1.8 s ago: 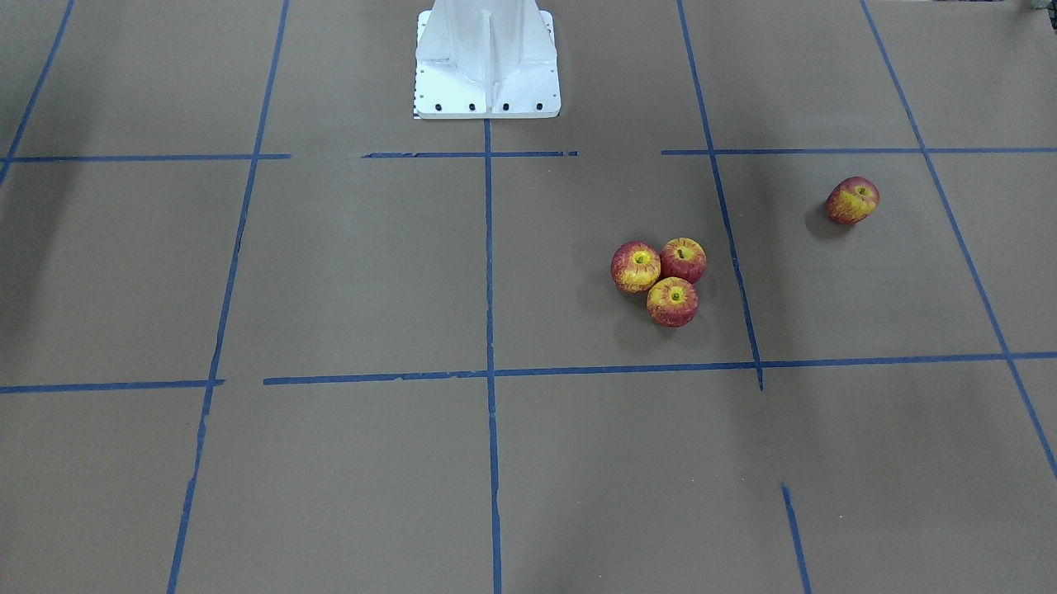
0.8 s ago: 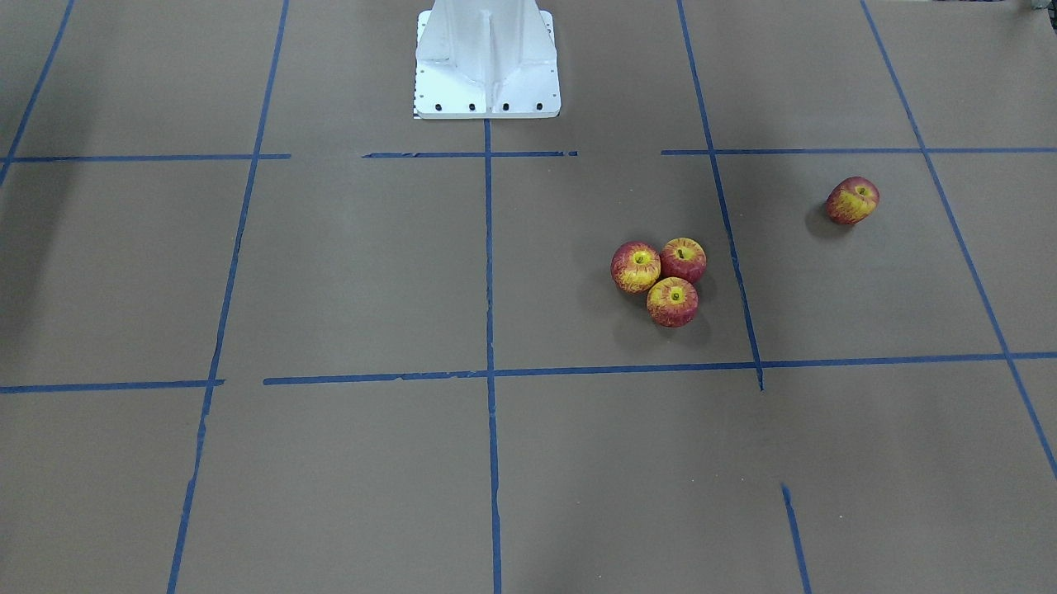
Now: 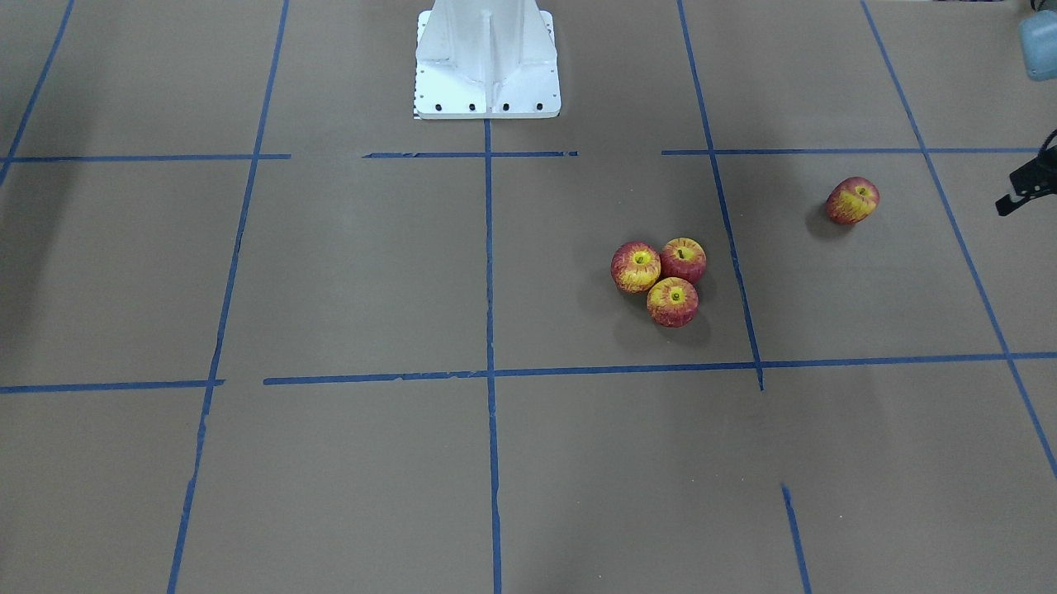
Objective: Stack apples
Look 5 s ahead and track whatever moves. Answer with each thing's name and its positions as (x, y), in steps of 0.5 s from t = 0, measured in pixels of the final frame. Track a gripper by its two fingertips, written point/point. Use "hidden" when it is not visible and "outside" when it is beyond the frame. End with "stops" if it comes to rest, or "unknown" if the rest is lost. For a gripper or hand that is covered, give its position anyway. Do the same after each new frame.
red-yellow apple: (852, 201) (852, 201) (852, 201) (852, 201) (852, 201) (852, 201) (852, 201) (852, 201) (817, 209) (772, 219) (731, 230)
robot's left gripper: (1039, 222)/(982, 214) (946, 208)/(897, 207) (877, 200)/(831, 204) (874, 200)/(828, 205) (883, 194)/(836, 200) (877, 199)/(830, 205) (867, 209)/(822, 215) (865, 206)/(821, 211) (851, 202)/(815, 205) (796, 211)/(757, 218) (730, 228)/(689, 242)

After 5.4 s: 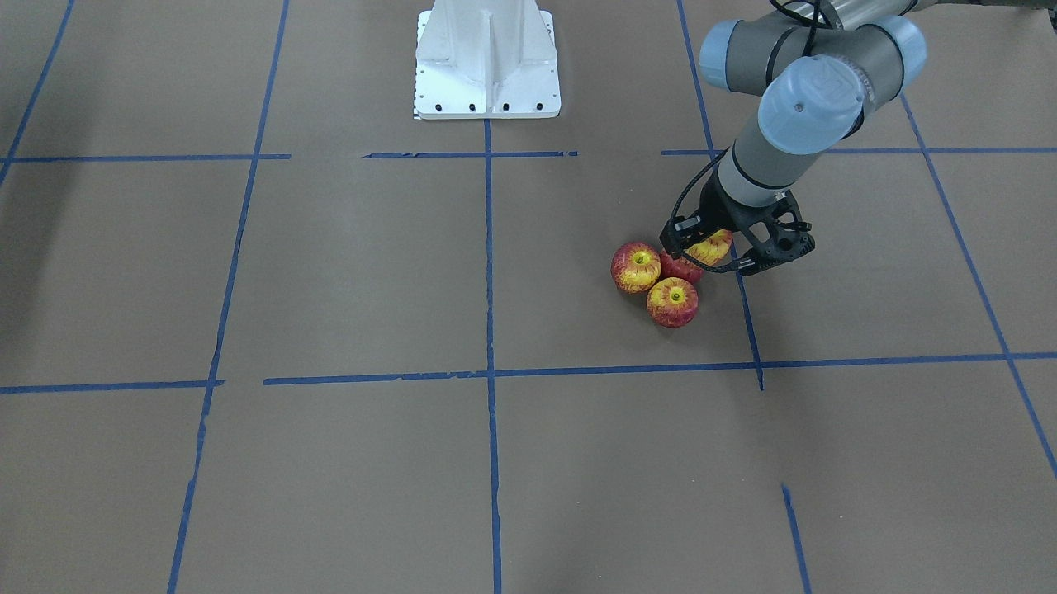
red-yellow apple: (707, 243) (696, 248) (684, 253) stops
robot's left gripper: (712, 242)/(670, 256) (691, 251)/(649, 264) (686, 250)/(645, 262) (687, 255)/(645, 268) (689, 258)/(647, 271) (695, 254)/(643, 269) (709, 246)/(654, 261) (797, 243)/(737, 252) (977, 253)/(908, 253) outside outside

